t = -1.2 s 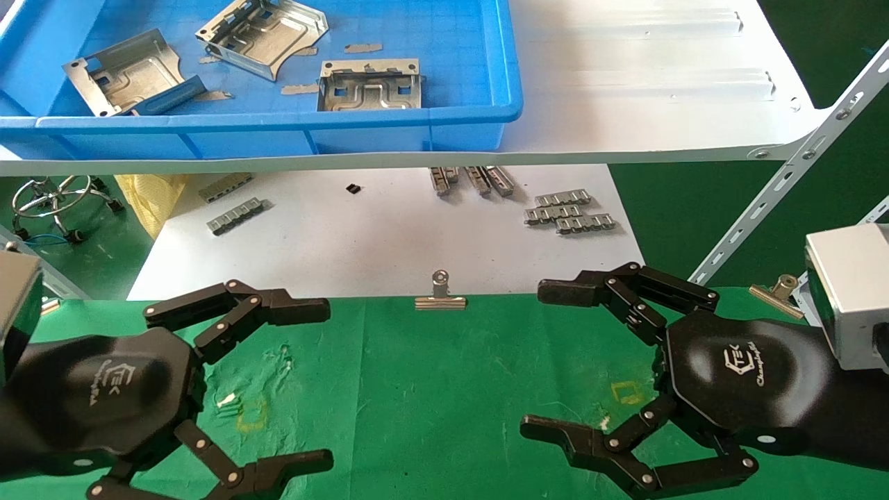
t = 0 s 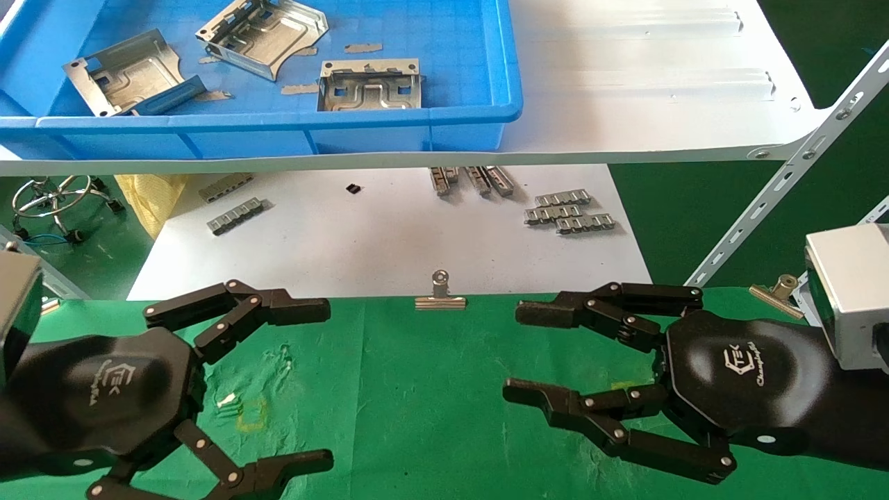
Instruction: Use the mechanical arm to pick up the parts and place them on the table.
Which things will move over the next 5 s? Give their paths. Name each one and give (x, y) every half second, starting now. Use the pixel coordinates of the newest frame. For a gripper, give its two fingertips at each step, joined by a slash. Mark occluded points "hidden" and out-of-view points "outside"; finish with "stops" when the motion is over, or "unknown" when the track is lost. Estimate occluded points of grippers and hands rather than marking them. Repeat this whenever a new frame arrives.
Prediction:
stamped metal bracket: (264, 35) (264, 35) (264, 35) (265, 36) (265, 36) (269, 32) (274, 28) (307, 6) (268, 186) (230, 367) (244, 404)
left gripper: (329, 310)/(332, 460) (325, 258)/(335, 395) (306, 188)/(314, 289) (283, 113)/(285, 173) (260, 39)/(257, 57) (259, 14)/(254, 24) (264, 3)/(258, 12) (297, 0)/(292, 8) (282, 157)/(277, 167) (267, 313)/(263, 327) (271, 356)/(266, 366)
right gripper: (517, 312)/(504, 390) (509, 334)/(504, 363) (508, 335)/(504, 361) (509, 331)/(503, 366) (510, 326)/(502, 371) (521, 310)/(509, 394) (536, 292)/(518, 422) stops

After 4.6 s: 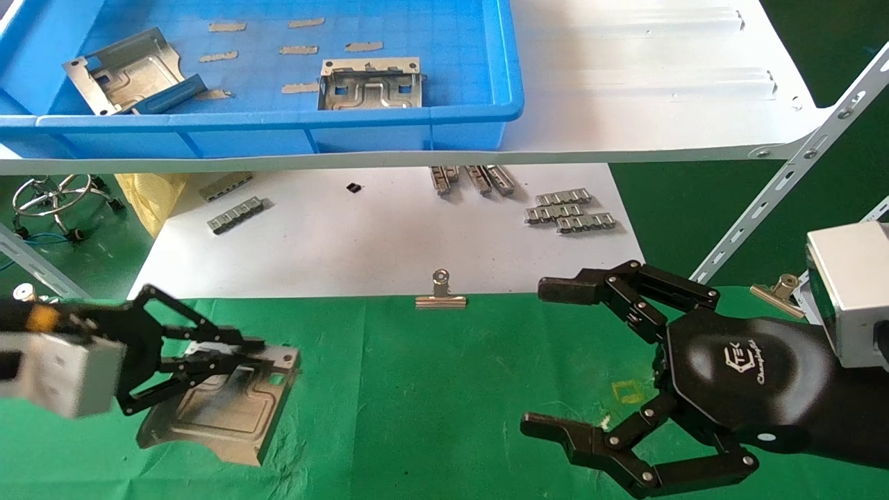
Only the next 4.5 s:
stamped metal bracket: (222, 403) (250, 404) (257, 401) stops
left gripper: (264, 344)/(260, 358) (272, 358)/(268, 368) (269, 351)/(271, 372) (267, 314)/(285, 372) (264, 297)/(290, 376) (266, 285)/(296, 381) (290, 283)/(315, 390) (309, 288)/(327, 410) (323, 300)/(332, 439) (331, 312)/(332, 467)

